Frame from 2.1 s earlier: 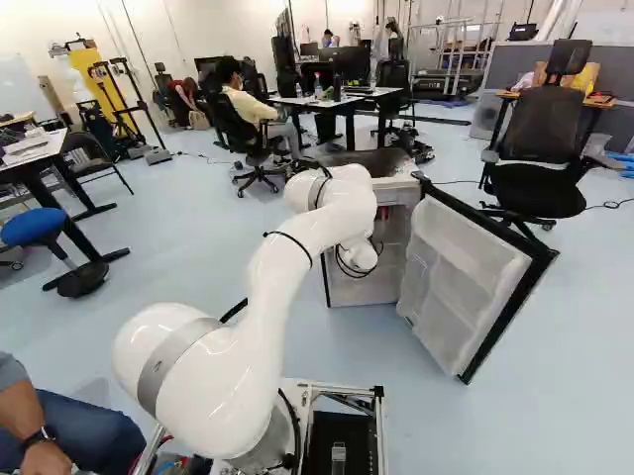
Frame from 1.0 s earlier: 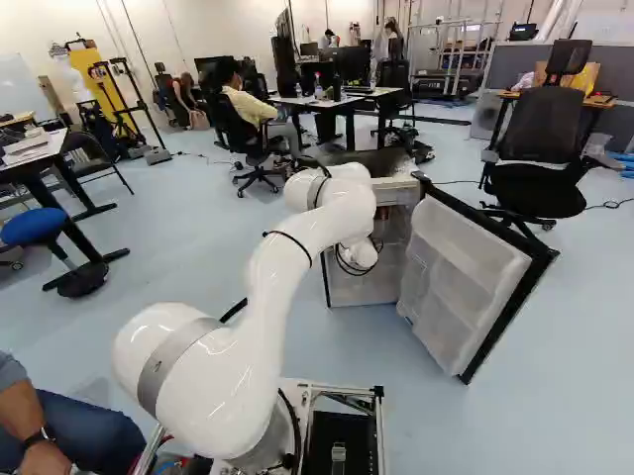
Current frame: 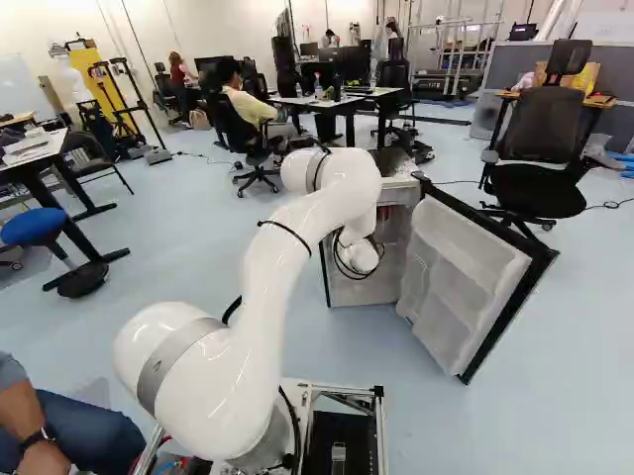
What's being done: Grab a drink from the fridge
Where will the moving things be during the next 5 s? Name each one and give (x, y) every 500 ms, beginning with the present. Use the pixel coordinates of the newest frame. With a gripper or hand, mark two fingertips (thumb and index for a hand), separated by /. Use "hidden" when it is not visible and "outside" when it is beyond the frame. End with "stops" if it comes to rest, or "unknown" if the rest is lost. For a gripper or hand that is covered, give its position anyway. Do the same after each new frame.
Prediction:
red soda can: hidden hidden hidden hidden hidden (377, 217) (377, 213) (377, 207) (376, 201) (374, 193) (372, 185)
robot gripper: (361, 222)/(375, 222) (362, 223)/(378, 223) (365, 223)/(381, 223) (367, 222)/(383, 222) (368, 221)/(384, 221) (369, 217)/(385, 217) (369, 212)/(385, 212) (369, 206)/(385, 206) (368, 201)/(384, 201) (366, 193)/(383, 193) (364, 185)/(381, 185)
hand on the right: (30, 473)/(61, 473) (30, 473)/(61, 473) (28, 473)/(64, 473) (22, 473)/(65, 473) (13, 473)/(59, 473) stops

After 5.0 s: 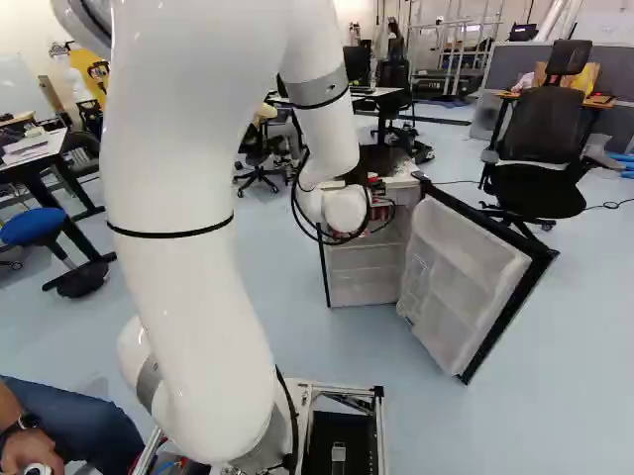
red soda can: (372, 185) (367, 175) (360, 170) (352, 166) (348, 164) (344, 163) (343, 164) (343, 164) (343, 164) hidden hidden
white game controller: (37, 473) (37, 473) (37, 473) (37, 473) (37, 473) (37, 473) (37, 473) (37, 473) (37, 473) (38, 467) (38, 460)
robot gripper: (364, 185)/(381, 185) (358, 175)/(376, 175) (351, 169)/(369, 169) (343, 166)/(361, 166) (339, 164)/(356, 164) (335, 163)/(353, 163) (334, 164)/(354, 164) (329, 164)/(359, 163) (325, 165)/(367, 163) (333, 167)/(377, 167) (341, 168)/(387, 171)
hand on the right: (12, 473)/(57, 473) (14, 473)/(57, 473) (14, 473)/(57, 473) (14, 473)/(57, 473) (14, 473)/(57, 473) (12, 473)/(58, 473) (12, 473)/(58, 473) (11, 473)/(58, 473) (11, 473)/(59, 473) (15, 470)/(62, 463) (19, 466)/(65, 453)

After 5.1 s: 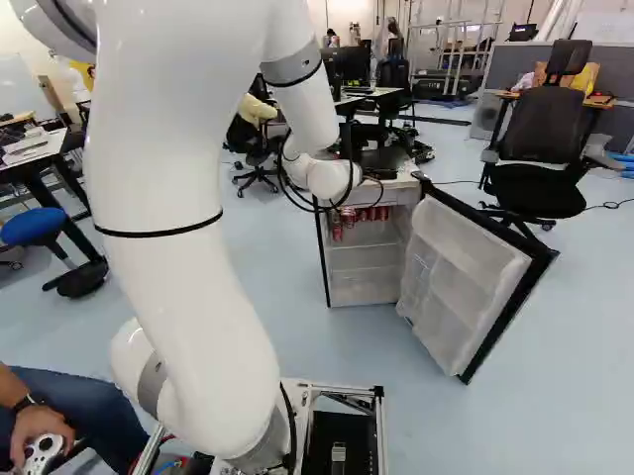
white game controller: (39, 459) (54, 431) (68, 399) (72, 392) stops
robot gripper: (343, 168)/(389, 172) (363, 171)/(408, 184) (382, 175)/(425, 191) (393, 178)/(437, 196) (403, 180)/(449, 200) (413, 182)/(461, 205) (429, 181)/(476, 204) (445, 180)/(490, 202) (460, 182)/(504, 205) (470, 184)/(513, 209) (479, 187)/(520, 217)
hand on the right: (20, 465)/(65, 451) (40, 430)/(79, 419) (57, 395)/(92, 389) (61, 388)/(94, 382) stops
hand on the left: outside (43, 429)/(67, 444) (57, 402)/(80, 415) (62, 394)/(85, 407) stops

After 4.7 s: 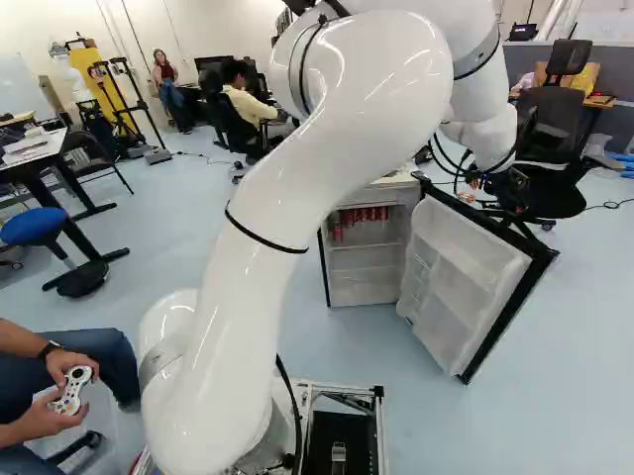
black mini fridge door: (470, 281) (470, 281) (470, 281) (467, 281) (455, 283) (443, 284) (427, 282) (406, 276) (385, 270) (372, 262) (369, 255)
robot gripper: (474, 185)/(517, 211) (481, 189)/(521, 222) (482, 195)/(523, 231) (480, 197)/(520, 233) (473, 203)/(511, 236) (466, 208)/(502, 240) (453, 214)/(489, 244) (433, 221)/(470, 249) (412, 228)/(451, 255) (394, 234)/(434, 259) (381, 239)/(420, 263)

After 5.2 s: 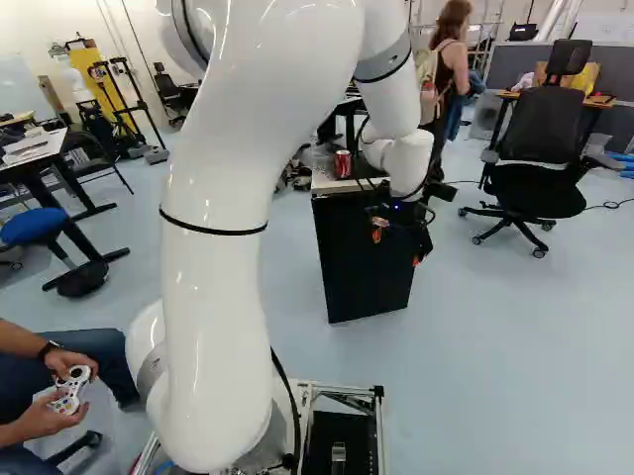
robot gripper: (376, 240)/(415, 264) (367, 238)/(407, 256) (356, 232)/(397, 248) (344, 226)/(385, 238) (332, 219)/(374, 229) (328, 216)/(369, 223) (326, 214)/(367, 219) (323, 211)/(364, 216) stops

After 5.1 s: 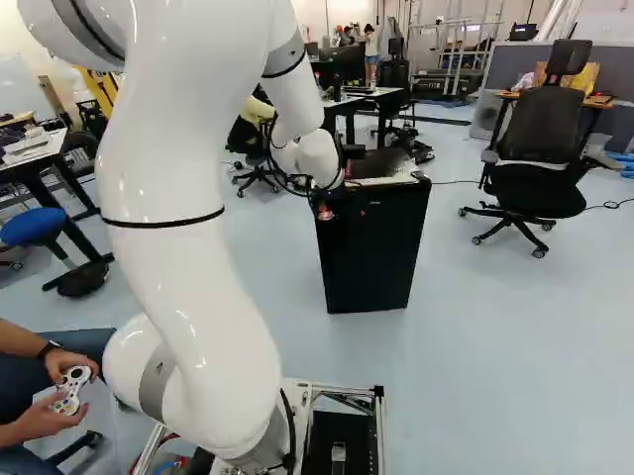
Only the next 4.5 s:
robot gripper: (322, 209)/(364, 213) (320, 199)/(363, 199) (319, 189)/(362, 186) (321, 176)/(363, 170) (320, 168)/(361, 162) (321, 165)/(361, 160) (322, 164)/(362, 160) stops
hand on the right: (60, 383)/(94, 380) (64, 382)/(94, 380) (68, 381)/(94, 380) (72, 379)/(95, 380) (71, 380)/(95, 378) stops

